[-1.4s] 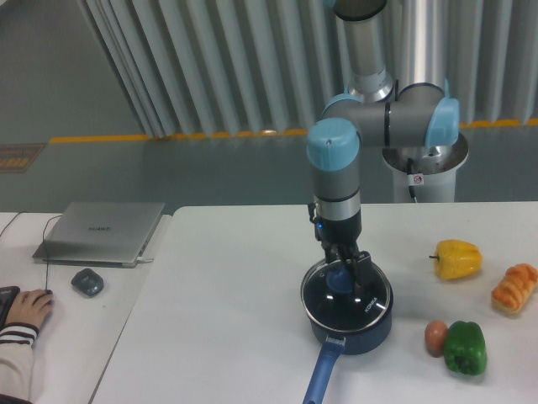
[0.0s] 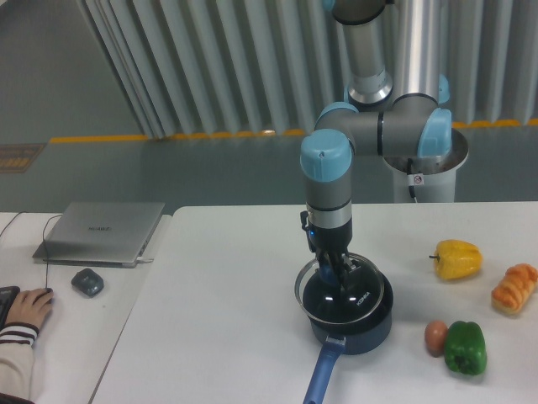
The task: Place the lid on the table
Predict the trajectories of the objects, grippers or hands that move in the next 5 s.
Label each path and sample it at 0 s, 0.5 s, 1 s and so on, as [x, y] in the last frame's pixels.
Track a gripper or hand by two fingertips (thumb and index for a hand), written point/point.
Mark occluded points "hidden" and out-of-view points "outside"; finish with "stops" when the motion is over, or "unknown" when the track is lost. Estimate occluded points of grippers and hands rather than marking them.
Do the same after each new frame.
glass lid with blue knob: [340, 287] [342, 281] [349, 273] [361, 262] [373, 252] [382, 246] [392, 242] [396, 238] [400, 238] [410, 248] [416, 265]
dark blue saucepan: [346, 319] [346, 319] [346, 319] [346, 319] [346, 319] [346, 319] [343, 317] [336, 312] [328, 308] stops
human hand on the right: outside outside outside outside [289, 382]/[296, 401] [300, 393]/[308, 402] [297, 390]/[309, 400] [285, 382]/[299, 394] [275, 376]/[284, 392] outside outside
gripper: [343, 294]/[326, 275] [345, 286]/[329, 269] [351, 279]/[335, 261] [363, 269]/[350, 249] [377, 259]/[366, 238] [383, 253]/[374, 233] [391, 250]/[384, 230] [396, 246]/[392, 226] [393, 246]/[389, 226] [409, 259]/[403, 240] [418, 276]/[411, 256]

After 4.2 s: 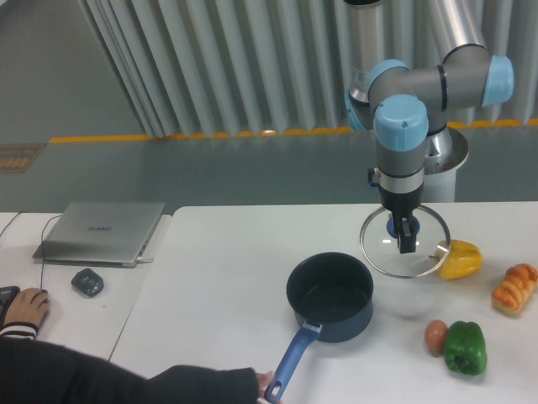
glass lid with blue knob: [405, 240] [414, 255] [418, 274] [420, 290] [423, 306] [422, 307] [420, 307] [418, 308] [405, 315] [396, 321] [397, 321]
dark blue saucepan: [325, 307] [325, 307] [325, 307] [325, 307] [325, 307] [325, 307] [325, 307] [325, 307] [320, 305] [315, 304] [314, 304]
brown egg: [436, 338] [436, 338] [436, 338] [429, 329] [421, 321] [427, 311] [438, 311] [448, 311] [458, 312] [464, 313] [463, 318]
green bell pepper: [465, 348] [465, 348] [465, 348] [470, 353] [475, 358] stops
gripper: [405, 249]/[400, 230] [413, 264]/[407, 244] [419, 284]/[411, 264] [421, 296]/[413, 276] [425, 316]/[417, 296] [423, 317]/[414, 297] [422, 316]/[415, 299] [417, 315]/[408, 299] [402, 326]/[391, 310] [397, 329]/[387, 313] [397, 329]/[387, 313]

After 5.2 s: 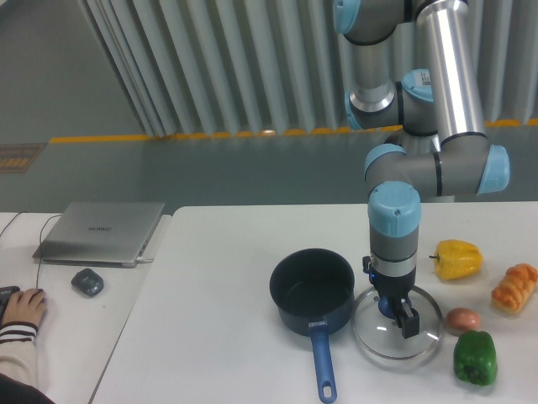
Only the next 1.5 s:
gripper: [399, 329]/[388, 312] [403, 331]/[390, 309] [407, 334]/[386, 301] [412, 322]/[390, 289]

